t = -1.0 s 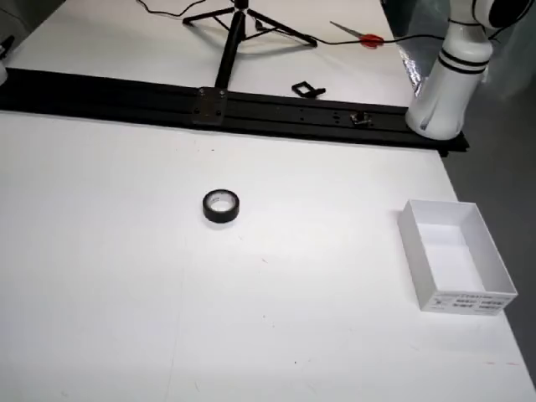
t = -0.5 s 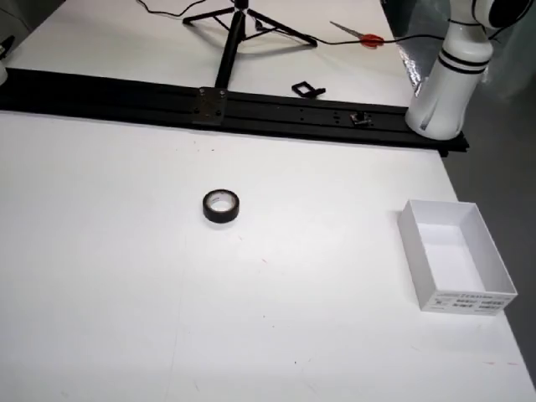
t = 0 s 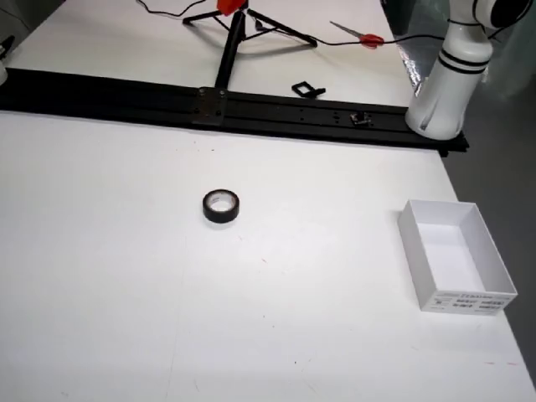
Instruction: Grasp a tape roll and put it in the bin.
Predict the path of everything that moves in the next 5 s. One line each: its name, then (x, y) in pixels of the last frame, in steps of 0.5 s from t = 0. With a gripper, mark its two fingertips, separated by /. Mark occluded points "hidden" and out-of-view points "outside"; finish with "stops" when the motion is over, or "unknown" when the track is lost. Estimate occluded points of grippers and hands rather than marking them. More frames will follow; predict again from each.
black tape roll: (221, 206) (221, 206) (221, 206) (221, 206) (221, 206) (221, 206) (221, 206) (220, 207) (216, 209) (211, 212) (203, 210)
gripper: outside (234, 94)/(237, 84) (223, 164)/(226, 148) (222, 199)/(229, 182) (215, 211)/(225, 194) (211, 208)/(222, 191) (211, 210)/(223, 193) (211, 215)/(220, 200) (215, 211)/(216, 211) (212, 208)/(212, 208) (204, 198)/(205, 198)

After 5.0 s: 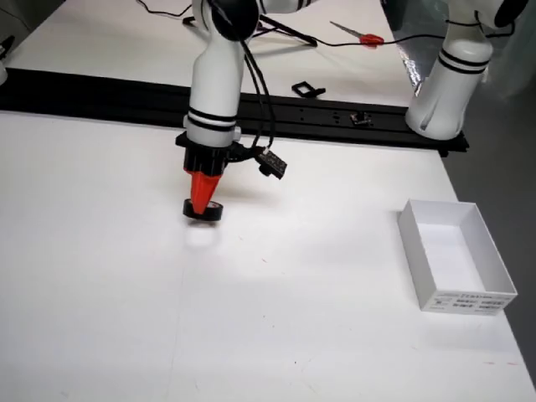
black tape roll: (203, 210) (237, 212) (340, 214) (454, 194) (481, 198) (475, 215) (462, 229) (458, 245) (454, 260) stops
gripper: (204, 198)/(205, 198) (238, 198)/(239, 198) (347, 201)/(346, 201) (478, 179)/(477, 179) (501, 188)/(499, 187) (497, 207)/(495, 206) (479, 220)/(477, 218) (474, 221)/(471, 219) (447, 188)/(447, 187) (334, 96)/(334, 96) outside

